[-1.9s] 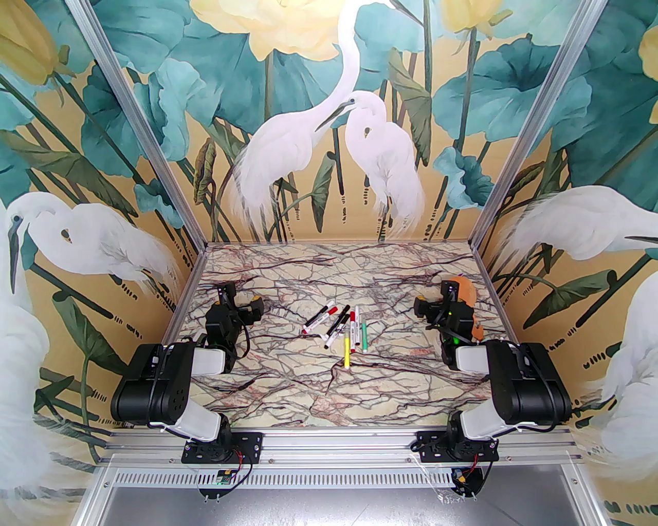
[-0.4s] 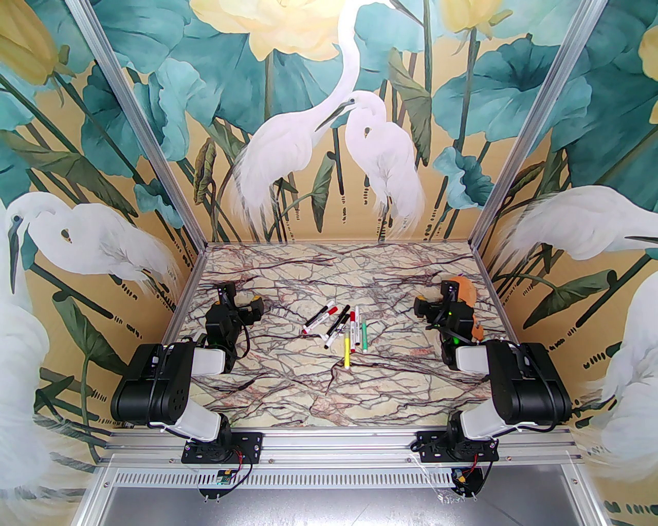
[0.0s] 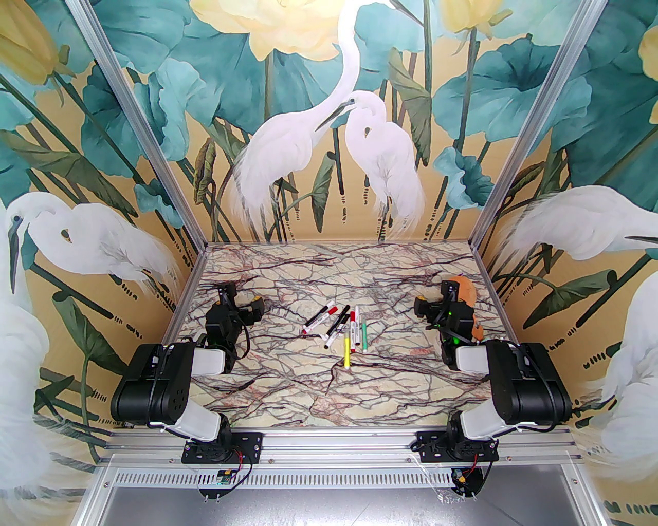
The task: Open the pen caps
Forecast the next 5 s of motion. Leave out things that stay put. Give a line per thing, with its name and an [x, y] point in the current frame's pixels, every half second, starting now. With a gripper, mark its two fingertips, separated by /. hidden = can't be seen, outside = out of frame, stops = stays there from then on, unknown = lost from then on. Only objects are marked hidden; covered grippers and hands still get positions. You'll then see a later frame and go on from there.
white pen cap: [331, 303] [331, 303] [331, 303] [331, 303] [331, 303] [331, 303] [331, 303] [330, 302] [327, 301] hidden [319, 292]
left gripper: [259, 299]/[259, 299] [256, 296]/[256, 296] [269, 288]/[269, 288] [295, 292]/[295, 292] [316, 297]/[316, 299] [320, 302]/[323, 306] [318, 307]/[325, 312] [316, 309]/[323, 313] [315, 310]/[321, 313] [313, 310]/[317, 313] [310, 307]/[314, 310]
right gripper: [418, 299]/[418, 299] [421, 297]/[421, 297] [426, 295]/[426, 295] [420, 309]/[420, 309] [416, 320]/[416, 320] [416, 324]/[416, 324] stops

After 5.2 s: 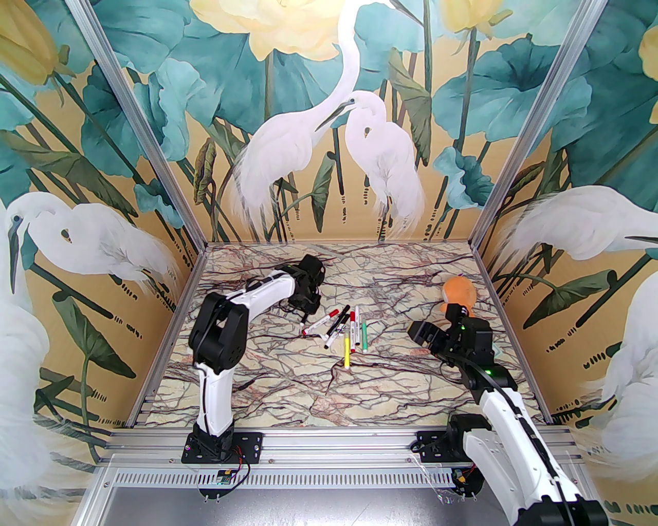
black pen: [311, 307] [319, 317] [341, 332] [354, 341] [359, 345] [363, 349] [364, 349] [363, 348] stops
white pen cap: [319, 292] [326, 299] [347, 312] hidden hidden hidden hidden hidden hidden hidden hidden
left gripper: [309, 305]/[314, 308] [318, 315]/[321, 318] [340, 332]/[342, 335] [353, 342]/[354, 345] [358, 345]/[359, 348] [363, 349]/[363, 352] [364, 349]/[364, 352] [365, 348]/[365, 351] stops
right gripper: [410, 327]/[410, 327] [388, 314]/[390, 315] [372, 309]/[376, 311] [365, 309]/[369, 312] [364, 314]/[369, 316] [363, 318]/[368, 320] [362, 320]/[367, 322] [363, 319]/[366, 322] stops

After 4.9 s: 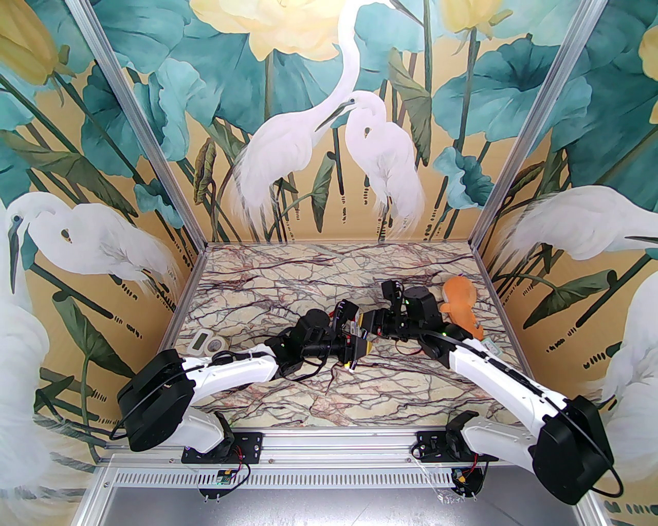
black pen: [360, 345] [360, 346] [359, 346] [365, 348] [361, 369] [339, 347] [328, 344] stops
left gripper: [369, 346]/[369, 349] [371, 347]/[371, 350] [370, 347]/[370, 350] [374, 349]/[373, 352] [371, 370]/[370, 373] [349, 344]/[349, 347] [339, 340]/[339, 343] stops
right gripper: [360, 319]/[361, 323] [360, 319]/[361, 323] [360, 318]/[361, 322] [365, 317]/[365, 321] [380, 295]/[379, 298] [386, 315]/[388, 317] [384, 330]/[387, 330] [379, 338]/[383, 338] [378, 342]/[382, 342] stops

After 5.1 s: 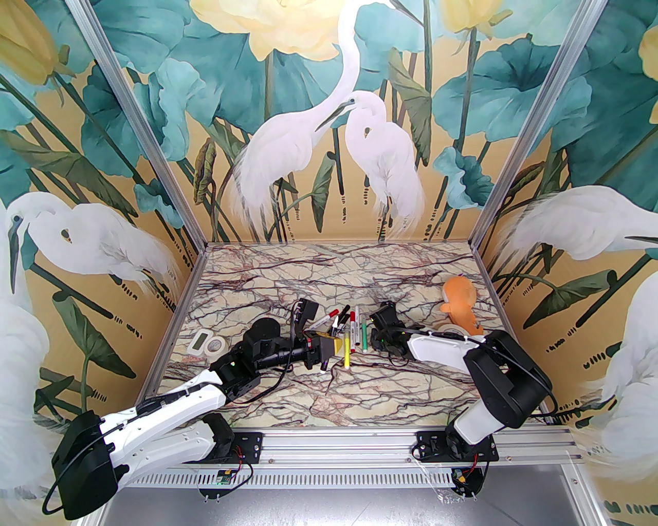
black pen: [329, 346] [324, 346] [308, 347] [291, 347] [282, 348] stops
left gripper: [340, 343]/[340, 346] [335, 344]/[335, 347] [315, 344]/[316, 347] [294, 344]/[297, 346] [282, 345]/[286, 346] [281, 346]/[286, 347] [280, 346]/[287, 347] [278, 346]/[288, 347] [283, 340]/[292, 342] [297, 329]/[303, 332] [310, 323]/[318, 327]
right gripper: [375, 343]/[386, 344] [373, 340]/[383, 341] [368, 337]/[375, 337] [361, 337]/[367, 338] [358, 337]/[363, 337] [360, 336]/[365, 336] [361, 337]/[366, 337] stops

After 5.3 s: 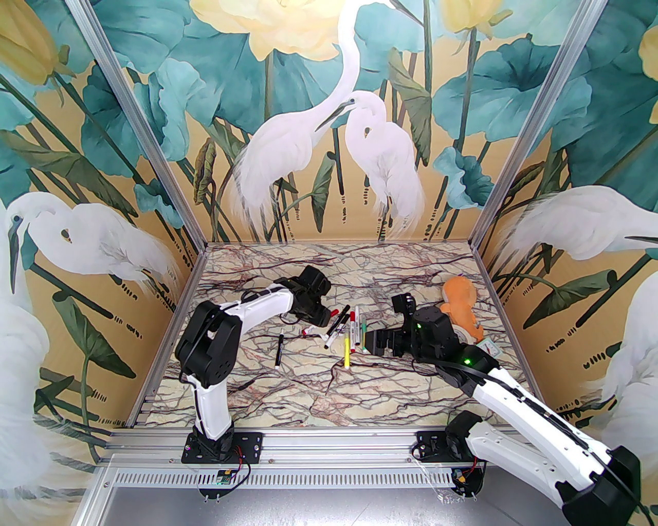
white marker with red ends: [319, 323] [319, 323] [319, 323] [323, 324] [336, 333] [350, 342] [356, 346] stops
left gripper: [319, 318]/[327, 324] [317, 320]/[324, 326] [318, 322]/[323, 326] [321, 323]/[326, 327] [334, 332]/[337, 336] [347, 341]/[348, 345] [355, 345]/[355, 349] [358, 347]/[358, 351] [361, 348]/[361, 352] [364, 346]/[364, 350] [366, 344]/[366, 348]
right gripper: [365, 341]/[369, 341] [365, 341]/[369, 341] [365, 341]/[369, 341] [363, 339]/[368, 339] [361, 330]/[366, 331] [358, 320]/[364, 322] [357, 317]/[363, 319] stops

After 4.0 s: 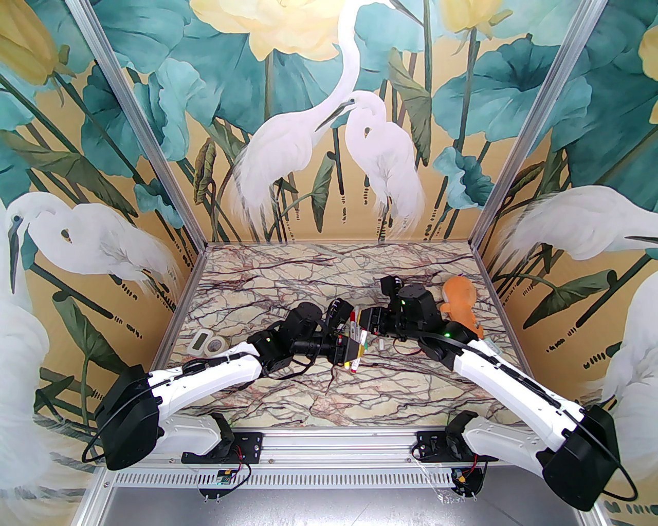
white marker with red ends: [360, 348] [360, 347] [361, 346] [362, 344] [364, 340] [364, 337] [360, 354] [347, 352] [333, 343] stops
left gripper: [361, 348]/[361, 352] [364, 346]/[364, 350] [366, 344]/[366, 348] [369, 342]/[369, 346] [371, 339]/[371, 342] [372, 336]/[372, 339] [366, 355]/[365, 358] [353, 353]/[352, 356] [340, 345]/[340, 348] stops
right gripper: [359, 317]/[363, 319] [360, 315]/[363, 318] [361, 314]/[363, 316] [363, 311]/[364, 314] [364, 307]/[365, 310] [364, 303]/[364, 306] [372, 278]/[371, 281] [387, 285]/[386, 288] [388, 323]/[391, 325] [386, 334]/[391, 335] [385, 337]/[390, 339]

